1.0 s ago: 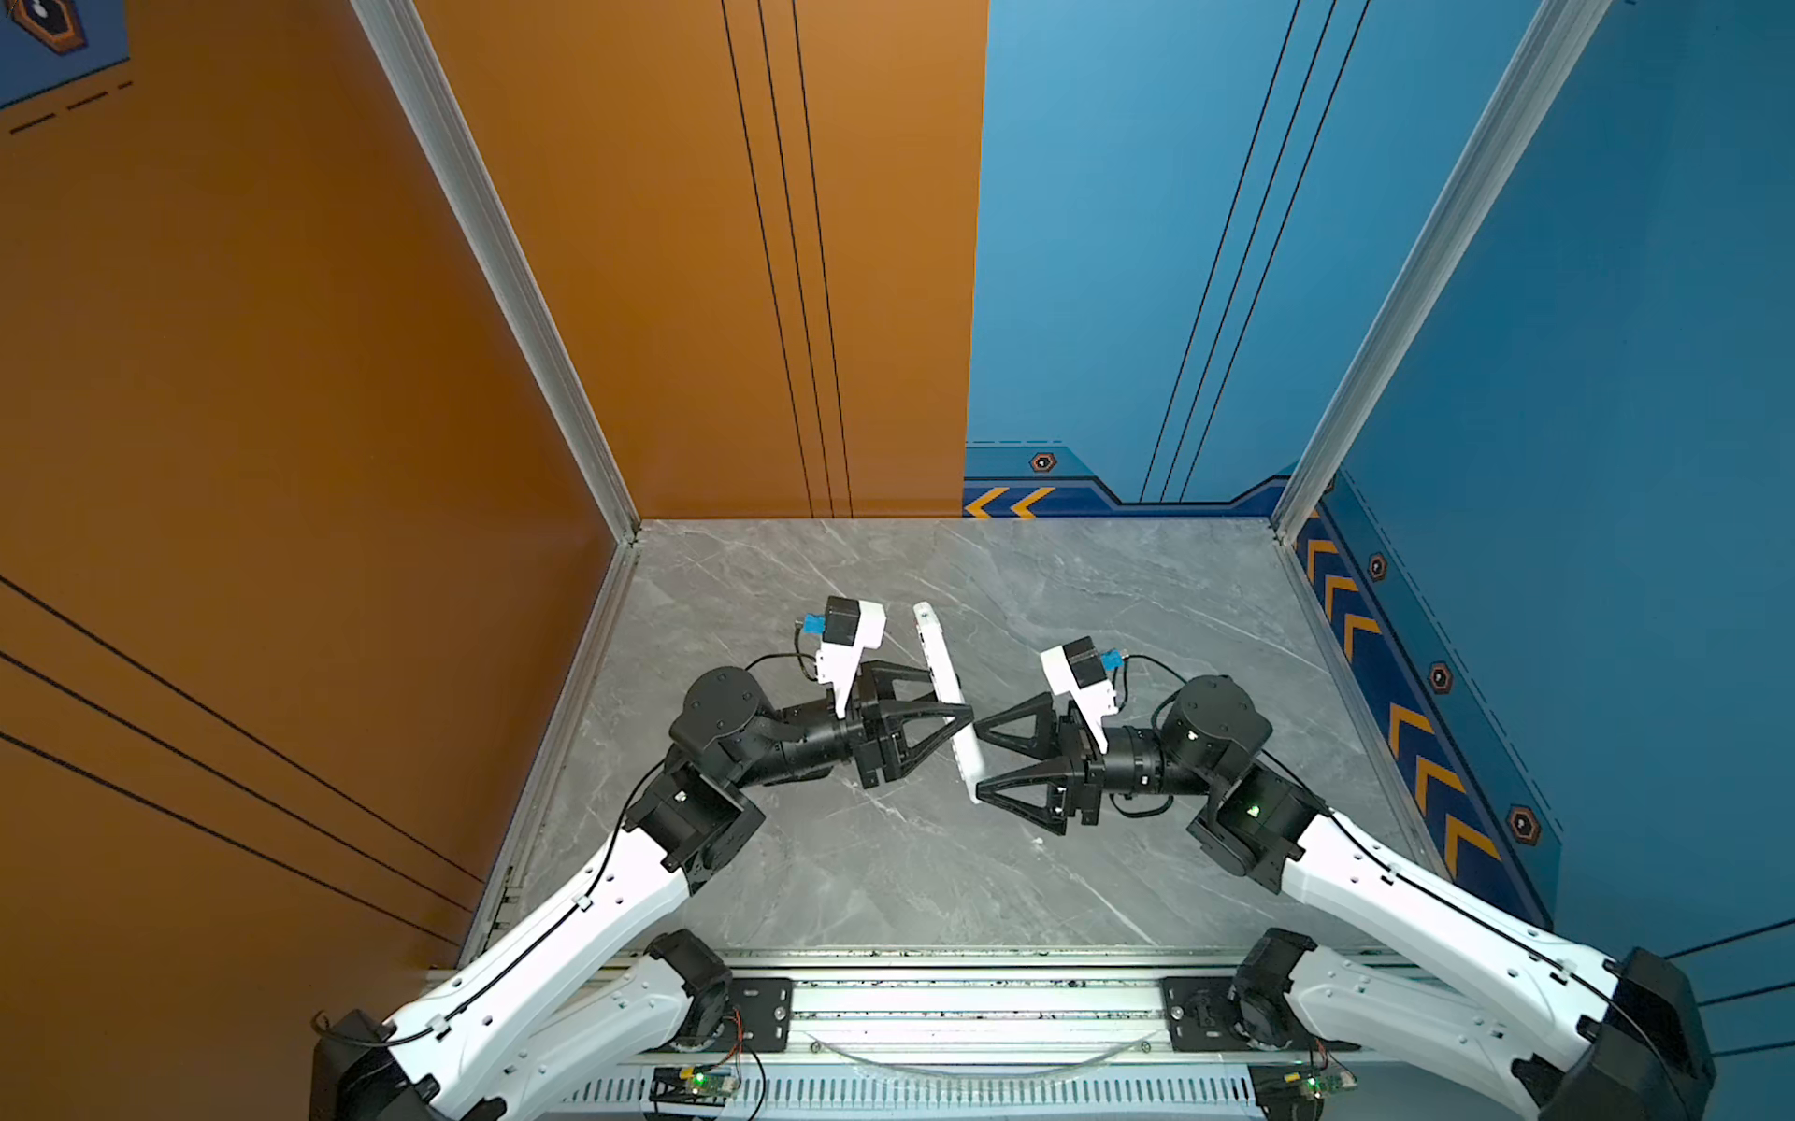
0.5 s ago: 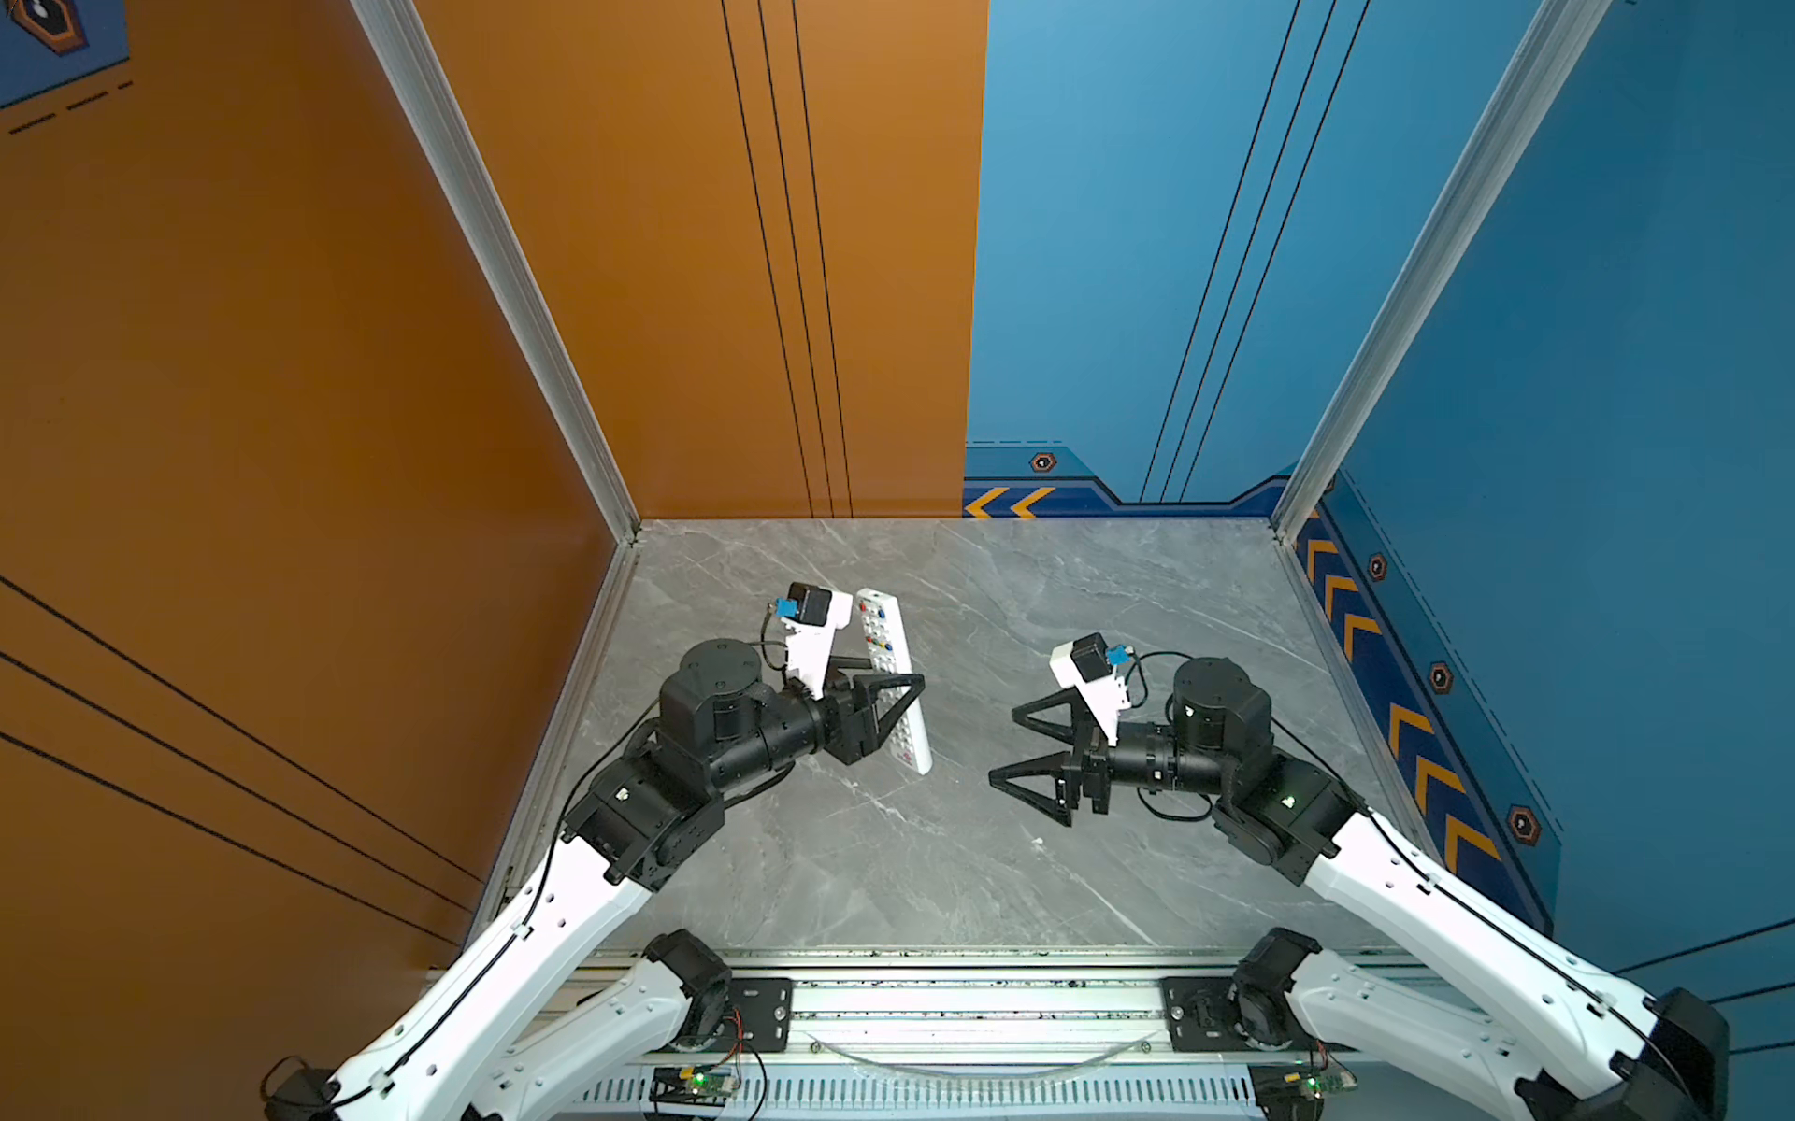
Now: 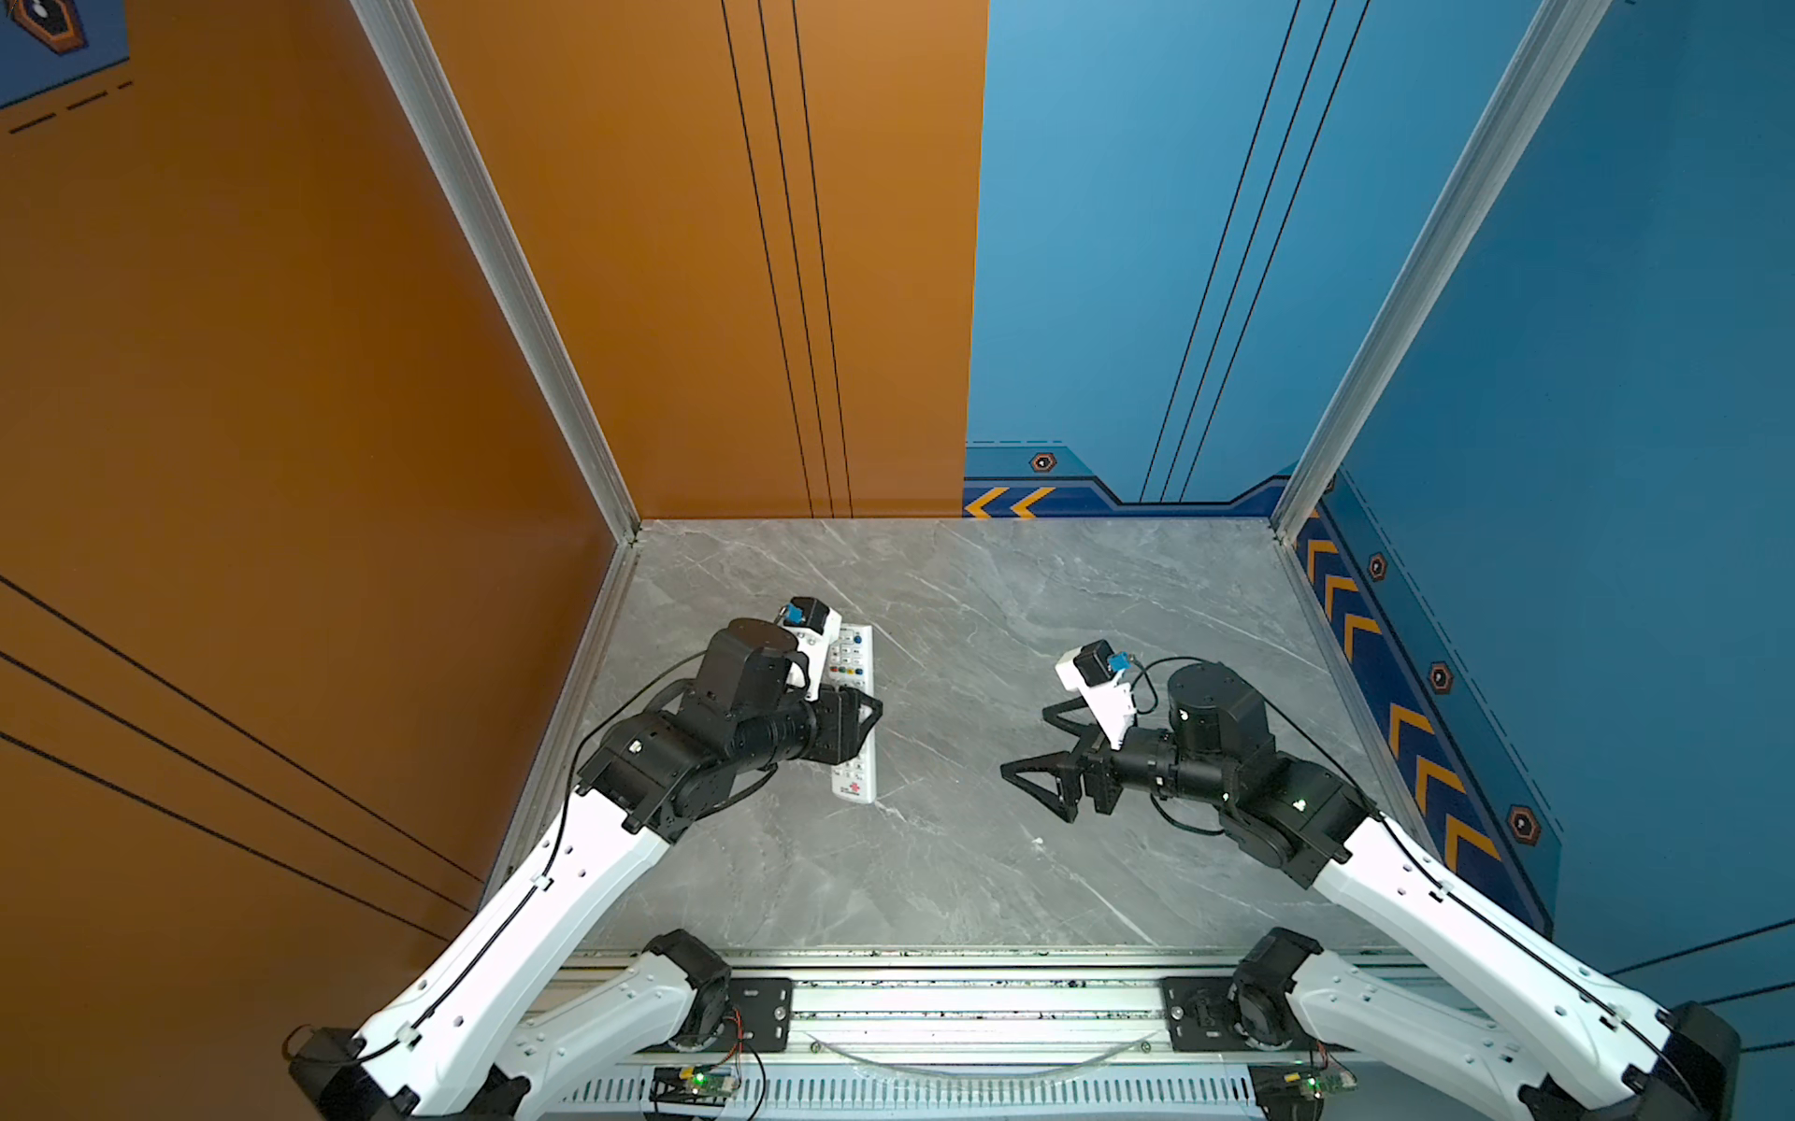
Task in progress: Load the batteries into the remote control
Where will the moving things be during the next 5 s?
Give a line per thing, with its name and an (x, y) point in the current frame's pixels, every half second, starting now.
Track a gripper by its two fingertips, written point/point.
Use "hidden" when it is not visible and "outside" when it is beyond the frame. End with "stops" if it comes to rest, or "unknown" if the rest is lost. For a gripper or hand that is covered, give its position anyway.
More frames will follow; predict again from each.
white remote control: (853, 712) (836, 737) (844, 751) (855, 765) (864, 776) (867, 788) stops
robot's left gripper: (840, 703)/(878, 709) (822, 731)/(861, 734) (829, 746)/(867, 747) (842, 760)/(879, 760) (849, 774)/(885, 773) (852, 786)/(888, 784) (853, 789)/(889, 788) (853, 789)/(889, 788) (851, 788)/(903, 787) (847, 769)/(916, 766) (803, 722)/(878, 724)
robot's right gripper: (1006, 766)/(1043, 716) (1012, 761)/(1060, 719) (1016, 768)/(1067, 727) (1024, 774)/(1075, 733) (1029, 771)/(1080, 732) (1032, 771)/(1082, 733) (1035, 766)/(1085, 729) (1039, 763)/(1089, 727) (1042, 760)/(1092, 723) (1047, 753)/(1098, 718) (1097, 710)/(1165, 692)

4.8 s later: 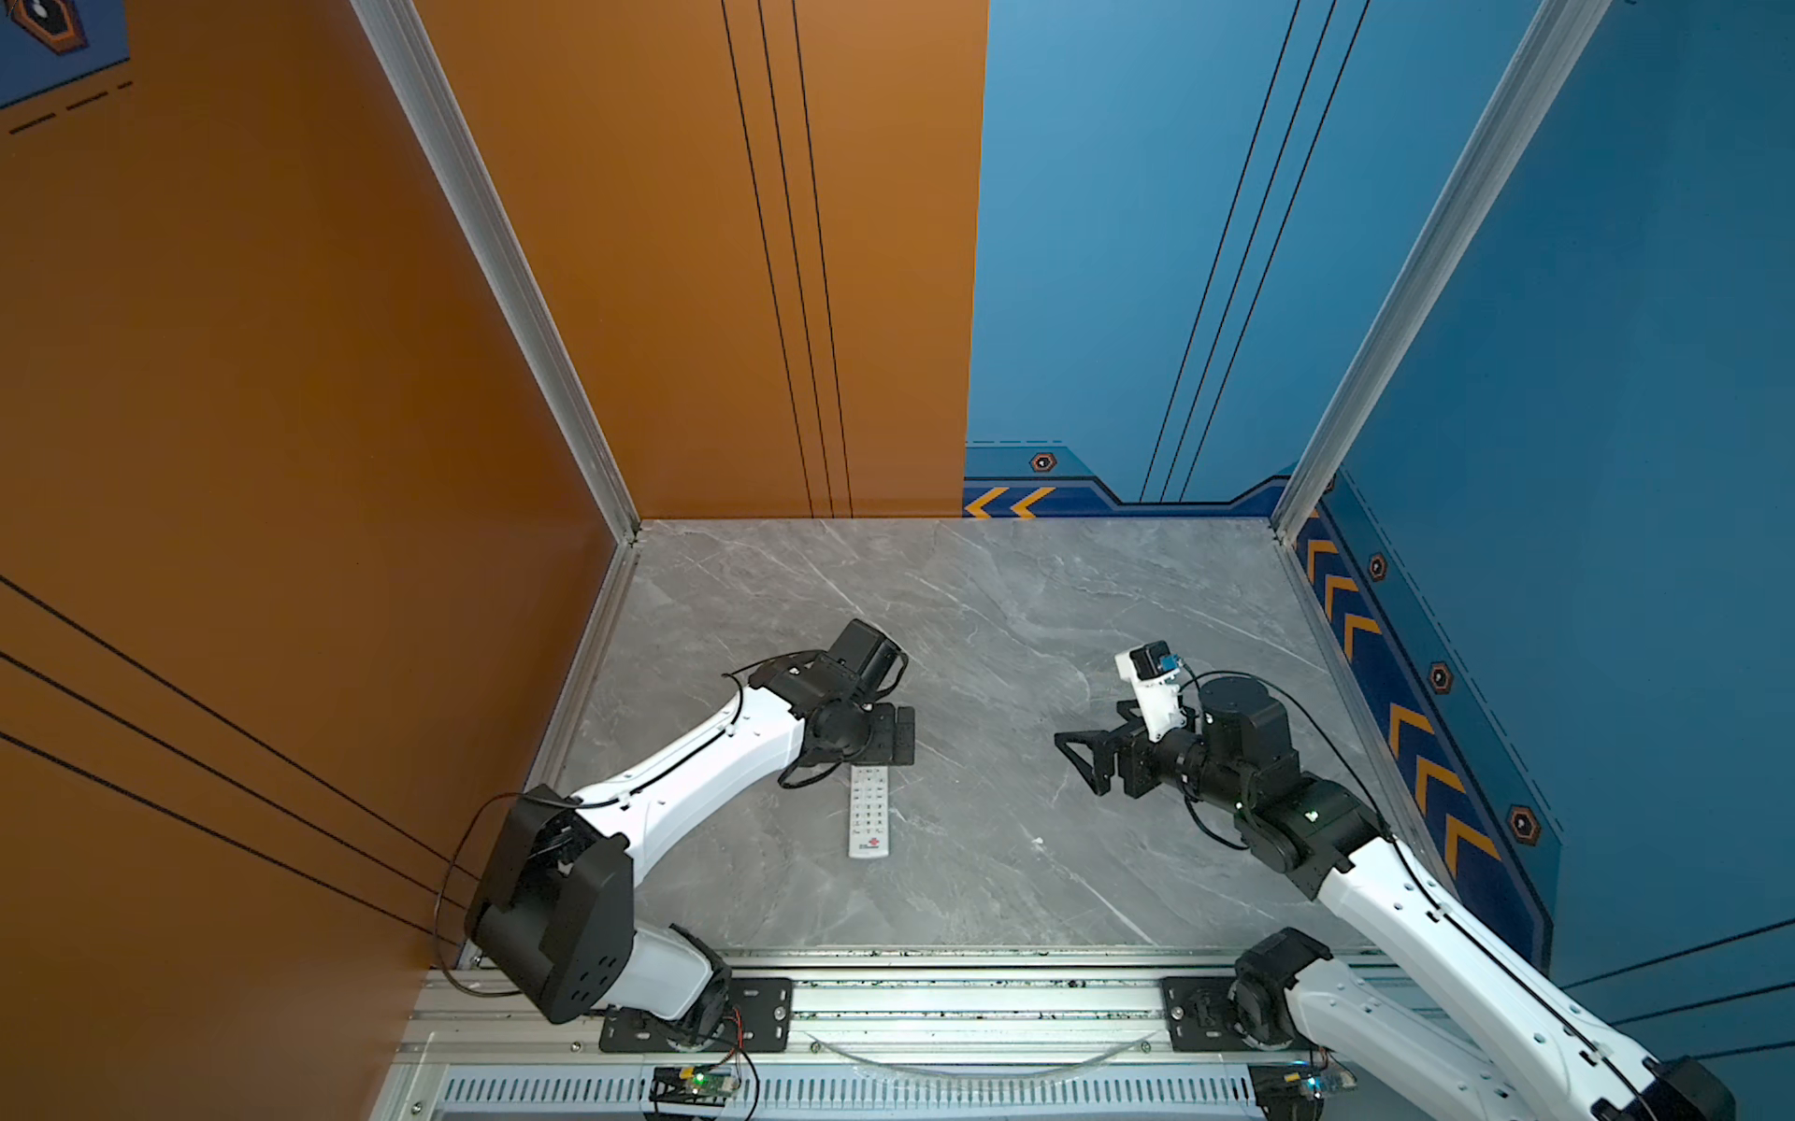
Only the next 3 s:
robot's left gripper: (835, 748)/(907, 747) (734, 714)/(813, 713) (684, 725)/(761, 709) (673, 707)/(746, 691) (668, 690)/(737, 675) (683, 678)/(751, 667) (691, 679)/(759, 671)
robot's right gripper: (1061, 737)/(1117, 708) (1134, 702)/(1210, 694) (1195, 691)/(1278, 707) (1205, 683)/(1286, 701) (1188, 682)/(1265, 696) (1174, 683)/(1248, 694) (1187, 664)/(1259, 680)

